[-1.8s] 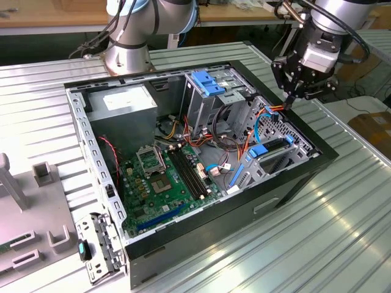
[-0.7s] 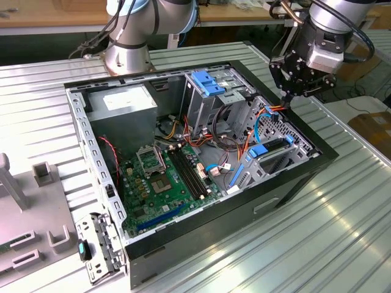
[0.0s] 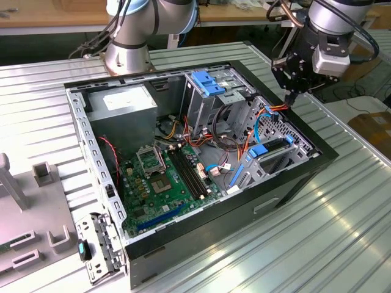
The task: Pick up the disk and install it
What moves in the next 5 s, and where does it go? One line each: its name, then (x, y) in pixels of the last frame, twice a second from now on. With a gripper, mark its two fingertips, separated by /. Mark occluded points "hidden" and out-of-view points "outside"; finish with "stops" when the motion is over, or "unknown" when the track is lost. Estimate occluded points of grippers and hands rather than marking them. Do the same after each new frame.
gripper: (289, 99)/(290, 99) (292, 101)/(292, 101) (294, 103)/(295, 103) (291, 103)/(296, 103) (288, 102)/(297, 102) (283, 101)/(292, 101) (281, 101)/(290, 100) (283, 104)/(293, 102) stops

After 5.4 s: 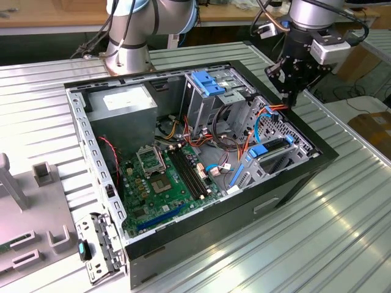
black power cable connector: (289, 106) (289, 108) (289, 109) (289, 110) (290, 109) (288, 110) (287, 111) (286, 112) (284, 113) (284, 115) (284, 117)
gripper: (288, 102)/(290, 102) (288, 104)/(291, 104) (288, 106)/(291, 106) (288, 108)/(291, 108) (289, 106)/(292, 106) (289, 107)/(292, 108) (288, 108)/(291, 109) (287, 109)/(290, 110) (286, 110)/(289, 111) (284, 111)/(287, 112) (288, 115)/(291, 117)

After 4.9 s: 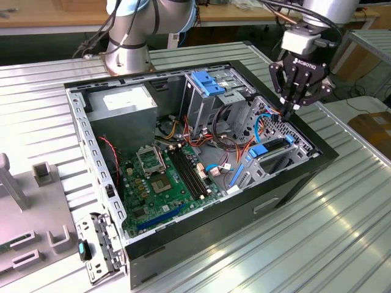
black power cable connector: (285, 116) (283, 119) (282, 122) (281, 125) (280, 128) (278, 128) (277, 128) (275, 127) stops
gripper: (286, 113)/(289, 114) (288, 120)/(291, 121) (286, 123)/(289, 124) (283, 125)/(285, 126) (282, 126)/(285, 128) (281, 126)/(284, 128) (281, 126)/(284, 128) (278, 124)/(280, 125) (277, 122)/(280, 124) stops

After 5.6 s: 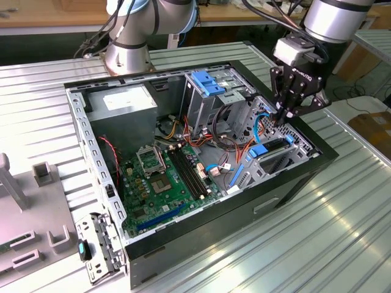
black power cable connector: (277, 123) (278, 124) (280, 125) (281, 127) (283, 129) (283, 132) (282, 137) stops
gripper: (281, 119)/(284, 121) (283, 120)/(285, 122) (285, 120)/(287, 122) (286, 123)/(288, 125) (287, 125)/(289, 128) (288, 129)/(290, 131) (285, 133)/(288, 135) stops

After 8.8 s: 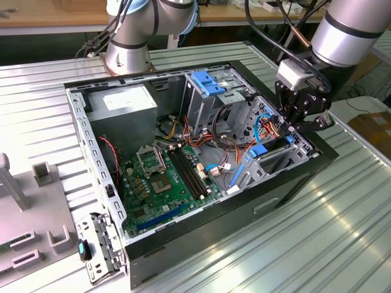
gripper: (285, 131)/(285, 131) (286, 130)/(286, 130) (286, 129)/(286, 129) (285, 123)/(285, 123) (285, 115)/(285, 115) (281, 113)/(281, 113) (279, 111)/(282, 114) (277, 110)/(282, 115) (275, 112)/(280, 117) (275, 117)/(277, 119) (275, 117)/(277, 119)

